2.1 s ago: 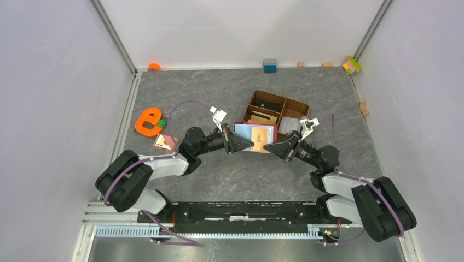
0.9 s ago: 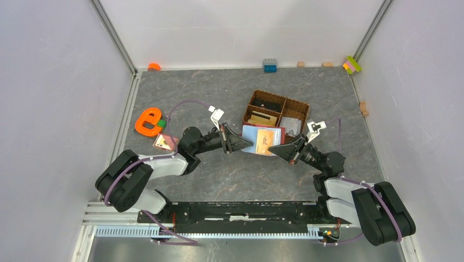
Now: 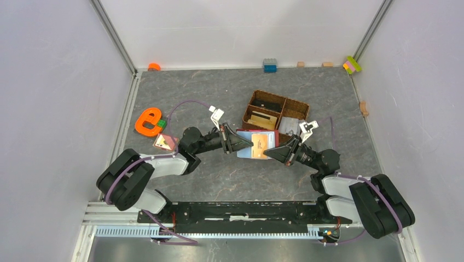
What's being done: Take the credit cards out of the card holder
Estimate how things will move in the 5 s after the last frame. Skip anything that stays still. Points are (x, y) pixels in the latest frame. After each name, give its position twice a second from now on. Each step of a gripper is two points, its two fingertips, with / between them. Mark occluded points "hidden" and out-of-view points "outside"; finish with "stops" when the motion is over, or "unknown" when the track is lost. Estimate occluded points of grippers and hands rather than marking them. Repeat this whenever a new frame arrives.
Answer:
red card holder with blue sleeves: (257, 144) (257, 143) (258, 143) (259, 143) (260, 143) (261, 143) (262, 142) (264, 140) (266, 138) (268, 138) (286, 123)
orange credit card: (260, 145) (258, 144) (257, 143) (257, 143) (257, 143) (257, 143) (255, 142) (248, 139) (240, 136) (238, 134) (235, 125)
silver-white credit card: hidden hidden hidden hidden hidden hidden hidden hidden (270, 139) (271, 138) (289, 125)
robot's left gripper: (253, 143)/(253, 143) (251, 141)/(251, 141) (250, 140)/(250, 140) (250, 140)/(250, 140) (250, 141)/(250, 141) (254, 143)/(255, 143) (256, 143)/(256, 143) (246, 138)/(246, 138) (239, 136)/(239, 136) (237, 135)/(237, 135) (234, 126)/(234, 126)
robot's right gripper: (264, 151)/(264, 150) (266, 149)/(266, 148) (268, 148)/(268, 148) (267, 149)/(268, 148) (269, 149)/(269, 149) (269, 149)/(269, 149) (269, 149)/(269, 149) (272, 146)/(272, 146) (275, 144)/(275, 144) (275, 144)/(275, 144) (293, 129)/(293, 129)

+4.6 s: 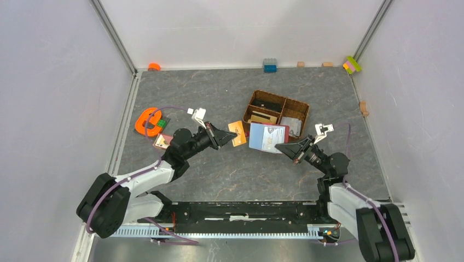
red card holder with blue sleeves: (268, 138) (293, 117) (299, 119) (308, 115) (309, 114) (309, 114) (306, 116) (286, 122) (275, 130) (272, 132) (267, 135)
orange credit card: (237, 133) (235, 122) (255, 116) (255, 115) (256, 115) (261, 114) (263, 120) stops
silver-white credit card: (271, 138) (296, 120) (300, 121) (310, 117) (310, 117) (310, 117) (308, 118) (289, 124) (277, 131) (275, 133) (270, 137)
robot's left gripper: (236, 133)/(236, 133) (234, 122)/(234, 122) (258, 117)/(258, 117) (254, 115)/(254, 115) (255, 114)/(255, 114) (259, 112)/(259, 112) (252, 117)/(255, 111) (230, 112)/(239, 109) (224, 132)/(239, 132) (218, 136)/(231, 136) (237, 139)/(247, 143)
robot's right gripper: (276, 144)/(276, 144) (297, 128)/(297, 128) (303, 129)/(303, 129) (309, 127)/(309, 127) (309, 127)/(309, 127) (310, 127)/(310, 127) (309, 127)/(309, 127) (290, 133)/(290, 132) (282, 138)/(282, 138) (279, 140)/(279, 140) (275, 143)/(275, 143)

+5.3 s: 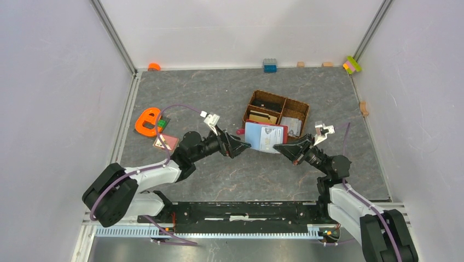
red card holder with blue sleeves: (265, 137) (263, 140) (260, 142) (258, 143) (256, 144) (254, 144) (253, 144) (253, 145) (251, 147) stops
silver-white credit card: (268, 138) (266, 140) (264, 142) (263, 143) (262, 144) (259, 144) (258, 144) (257, 145) (256, 147) (256, 149) hidden
robot's left gripper: (241, 139)/(250, 144) (244, 138)/(251, 142) (247, 135)/(249, 142) (247, 138)/(248, 141) (247, 139)/(247, 139) (245, 138)/(245, 138) (245, 139)/(245, 139) (246, 140)/(246, 140) (247, 142)/(247, 142) stops
robot's right gripper: (274, 144)/(274, 144) (272, 146)/(272, 146) (270, 147)/(270, 147) (270, 148)/(270, 148) (267, 150)/(268, 149) (268, 148)/(268, 147) (266, 147)/(266, 146) (261, 150)/(262, 150) (258, 153)/(258, 153) stops

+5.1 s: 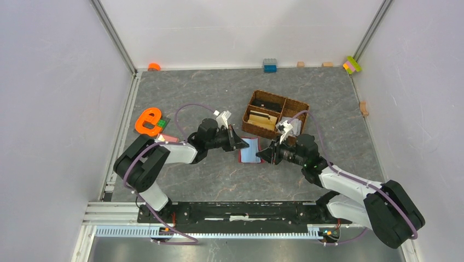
robot's right gripper: (256, 154)/(258, 152) (255, 155)/(260, 152) (254, 156)/(260, 153) (257, 154)/(260, 153) (254, 157)/(258, 154) (250, 161)/(257, 155) (250, 161)/(255, 157) (250, 161)/(255, 156) (250, 160)/(257, 155) (253, 158)/(254, 157) (256, 154)/(256, 154)

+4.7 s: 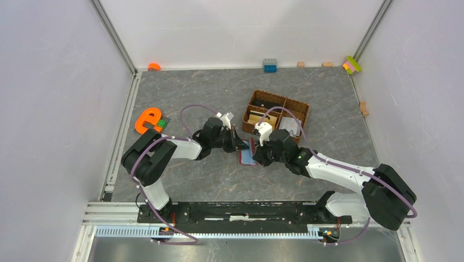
robot's right gripper: (254, 156)/(254, 156) (253, 156)/(257, 154) (252, 157)/(260, 153) (249, 159)/(260, 152) (248, 160)/(260, 154) (253, 154)/(264, 149) (261, 150)/(270, 146) (259, 154)/(273, 150) (259, 154)/(272, 151) (267, 145)/(270, 143) (259, 157)/(259, 157)

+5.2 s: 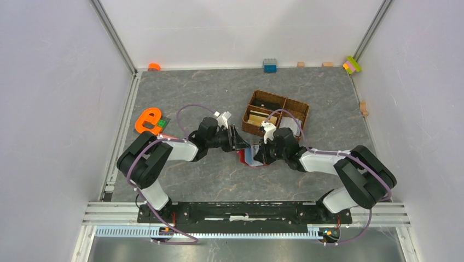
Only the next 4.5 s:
red card holder with blue sleeves: (253, 155) (252, 155) (252, 154) (252, 148) (252, 143) (256, 143) (258, 146) (258, 146) (259, 147) (254, 144)
silver-white credit card: (249, 155) (245, 156) (246, 154) (247, 147) (251, 142) (252, 143) (254, 146) (258, 148) (262, 149) (268, 146)
robot's left gripper: (245, 148)/(250, 146) (243, 149)/(249, 148) (245, 149)/(245, 149) (245, 141)/(245, 141) (247, 137)/(247, 137) (248, 137)/(248, 137) (250, 140)/(250, 140) (254, 145)/(254, 145) (254, 144)/(254, 144) (247, 139)/(247, 139)
robot's right gripper: (255, 158)/(255, 158) (253, 157)/(253, 157) (255, 154)/(255, 154) (258, 150)/(263, 147) (257, 151)/(261, 147) (258, 151)/(260, 149) (260, 150)/(261, 148) (264, 149)/(265, 147) (268, 147)/(268, 147) (275, 144)/(275, 144)

